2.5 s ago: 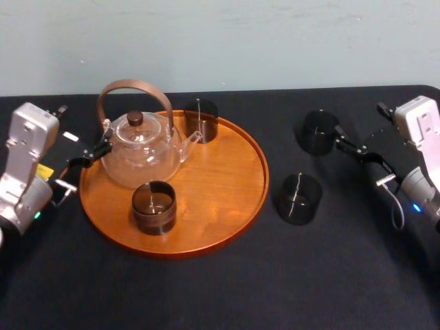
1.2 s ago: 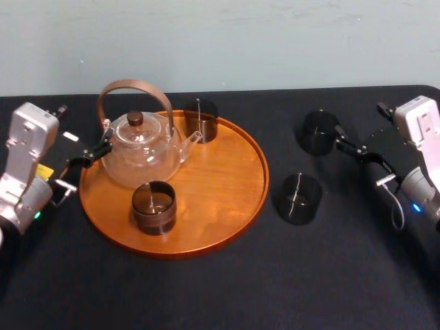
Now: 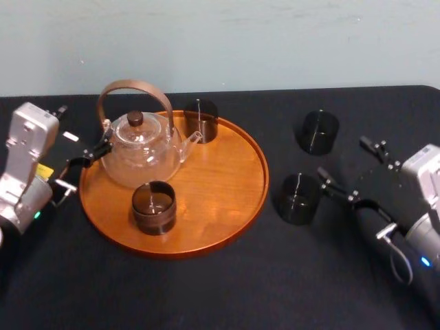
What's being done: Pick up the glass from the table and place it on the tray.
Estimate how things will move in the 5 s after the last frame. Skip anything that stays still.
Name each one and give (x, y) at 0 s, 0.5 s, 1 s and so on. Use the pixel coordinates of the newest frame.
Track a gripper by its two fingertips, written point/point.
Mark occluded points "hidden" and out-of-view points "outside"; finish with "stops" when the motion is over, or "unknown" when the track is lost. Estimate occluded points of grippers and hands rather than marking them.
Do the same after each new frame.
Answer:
smoky glass cup: (300, 199) (300, 199) (300, 199) (300, 198) (300, 198) (301, 194) (300, 192) (298, 191) (295, 187) (290, 179) (284, 171)
robot's right gripper: (322, 172)/(361, 145) (299, 200)/(334, 171) (296, 209)/(329, 183) (296, 214)/(330, 188) (294, 216)/(326, 192) (293, 208)/(325, 185) (279, 199)/(310, 176) (278, 198)/(307, 176) (280, 198)/(307, 176) (280, 192)/(308, 172) (267, 178)/(296, 154)

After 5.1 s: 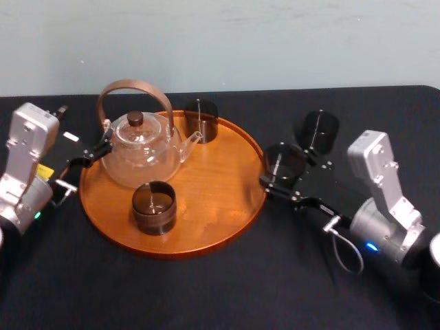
smoky glass cup: (283, 169) (254, 172) (233, 179) (221, 185) (216, 191) (212, 196) (208, 201) stops
robot's right gripper: (262, 178)/(290, 152) (235, 182)/(263, 154) (213, 190)/(239, 160) (203, 196)/(228, 166) (199, 201)/(223, 171) (193, 206)/(217, 176) (190, 213)/(213, 183) (190, 213)/(213, 184) (190, 214)/(214, 183) (190, 214)/(215, 182) (206, 216)/(232, 185)

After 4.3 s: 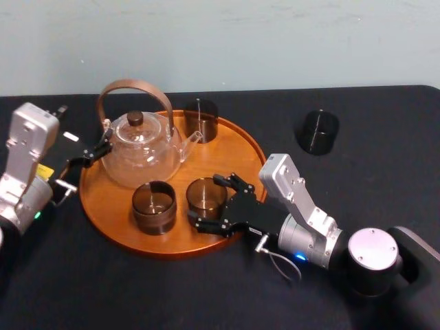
robot's right gripper: (189, 214)/(214, 182) (198, 214)/(224, 183) (224, 214)/(251, 183) (277, 191)/(308, 167) (318, 170)/(350, 155) (326, 158)/(359, 144) (329, 147)/(361, 135) (320, 141)/(351, 128) (311, 138)/(342, 125) (312, 137)/(342, 124) (306, 133)/(336, 121)

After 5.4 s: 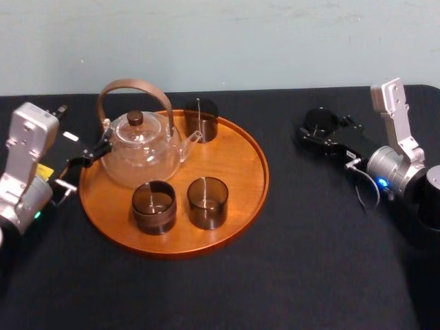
smoky glass cup: (319, 130) (319, 130) (318, 130) (318, 130) (314, 125) (300, 120) (274, 122) (247, 133) (236, 138) (232, 144) (228, 150)
robot's right gripper: (302, 133)/(332, 120) (303, 133)/(332, 120) (304, 132)/(331, 121) (304, 132)/(331, 121) (303, 128)/(329, 116) (287, 122)/(314, 106) (258, 129)/(283, 110) (233, 139)/(256, 119) (221, 144)/(244, 124) (214, 153)/(236, 133) (212, 159)/(233, 139)

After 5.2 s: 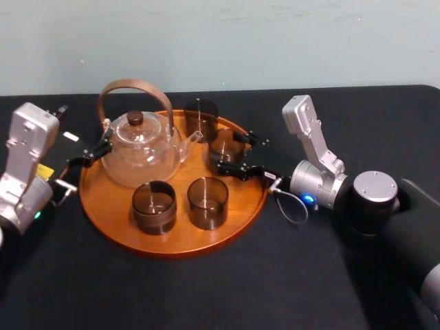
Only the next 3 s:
robot's right gripper: (212, 159)/(233, 139) (211, 159)/(235, 137) (215, 159)/(240, 138) (222, 167)/(246, 146) (246, 159)/(272, 135) (285, 142)/(315, 118) (332, 126)/(369, 109)

